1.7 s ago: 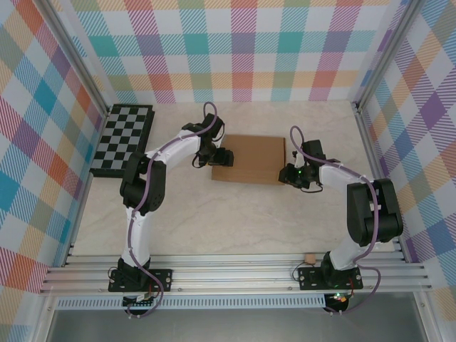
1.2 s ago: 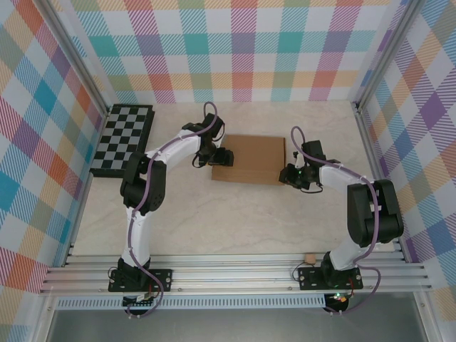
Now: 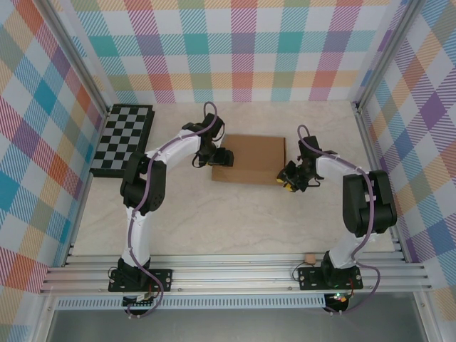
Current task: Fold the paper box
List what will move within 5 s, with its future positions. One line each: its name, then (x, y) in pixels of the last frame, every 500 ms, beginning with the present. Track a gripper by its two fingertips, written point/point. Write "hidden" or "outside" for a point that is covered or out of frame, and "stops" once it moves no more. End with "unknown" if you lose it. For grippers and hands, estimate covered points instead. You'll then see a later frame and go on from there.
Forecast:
robot's right gripper: (280, 182)/(285, 187) (286, 193)/(292, 197) (286, 177)/(292, 181) (279, 172)/(286, 175) (277, 176)/(284, 179) (278, 177)/(283, 180) (278, 181)/(285, 184) (281, 187)/(287, 190) (281, 187)/(287, 190) (282, 177)/(288, 179) (279, 177)/(286, 180)

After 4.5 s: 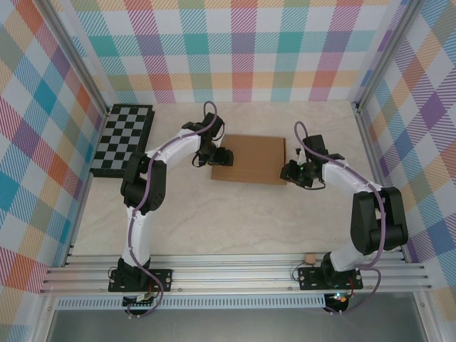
robot's right gripper: (282, 177)/(288, 180) (279, 177)/(286, 180) (277, 176)/(284, 179) (278, 176)/(284, 179) (279, 180)/(285, 182) (281, 182)/(286, 184) (281, 182)/(284, 184) (281, 182)/(287, 186) (281, 183)/(285, 188) (279, 179)/(283, 186) (289, 169)/(295, 174)

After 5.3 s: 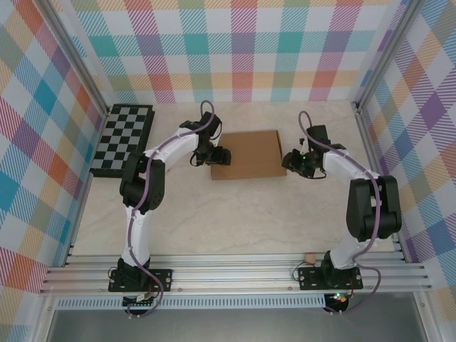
robot's left gripper: (209, 164)/(225, 164) (209, 164)/(225, 164) (209, 164)/(225, 165) (209, 164)/(225, 164) (209, 164)/(225, 165) (209, 164)/(225, 165) (209, 164)/(225, 165) (210, 165)/(225, 165) (209, 164)/(225, 164) (209, 164)/(225, 163) (211, 143)/(228, 141)
robot's right gripper: (284, 165)/(292, 169) (276, 167)/(282, 171) (279, 170)/(285, 173) (278, 169)/(284, 171) (278, 168)/(283, 170) (281, 177)/(286, 179) (280, 174)/(282, 175) (278, 172)/(280, 174) (283, 166)/(286, 169) (286, 161)/(289, 164) (286, 161)/(290, 164)

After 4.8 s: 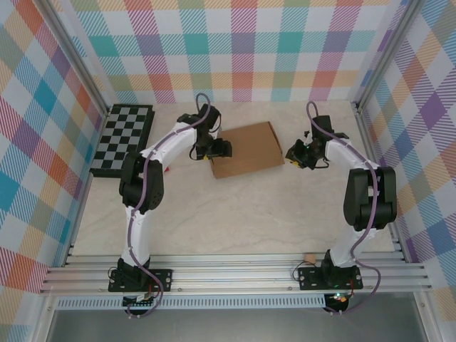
robot's left gripper: (210, 158)/(227, 156) (200, 118)/(215, 114) (205, 127)/(217, 121) (212, 139)/(224, 133) (209, 147)/(222, 141) (212, 151)/(225, 146) stops
robot's right gripper: (288, 159)/(291, 161) (273, 166)/(277, 168) (238, 172)/(242, 174) (238, 172)/(242, 173) (255, 175)/(259, 176) (249, 177)/(252, 179) (246, 176)/(249, 178) (247, 176)/(250, 178) (242, 181)/(245, 183) (238, 187)/(242, 188) (242, 178)/(249, 178)

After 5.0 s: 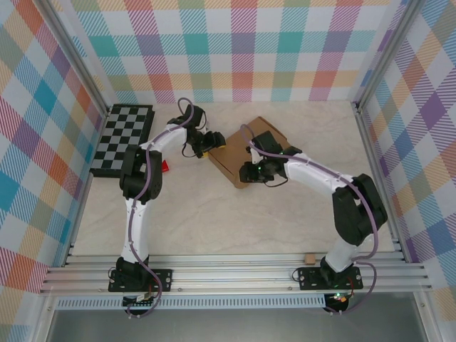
robot's left gripper: (211, 154)/(224, 147) (211, 154)/(224, 147) (211, 154)/(224, 147) (211, 154)/(224, 147) (212, 155)/(224, 148) (213, 157)/(225, 149) (212, 157)/(225, 149) (212, 157)/(225, 149) (213, 157)/(225, 149) (211, 157)/(223, 149) (204, 135)/(218, 128)
robot's right gripper: (242, 178)/(249, 178) (235, 179)/(243, 172) (239, 183)/(246, 176) (241, 183)/(247, 177) (242, 183)/(246, 180) (243, 185)/(247, 183) (248, 189)/(253, 187) (244, 184)/(248, 183) (244, 192)/(247, 191) (245, 192)/(248, 192) (286, 142)/(289, 142)

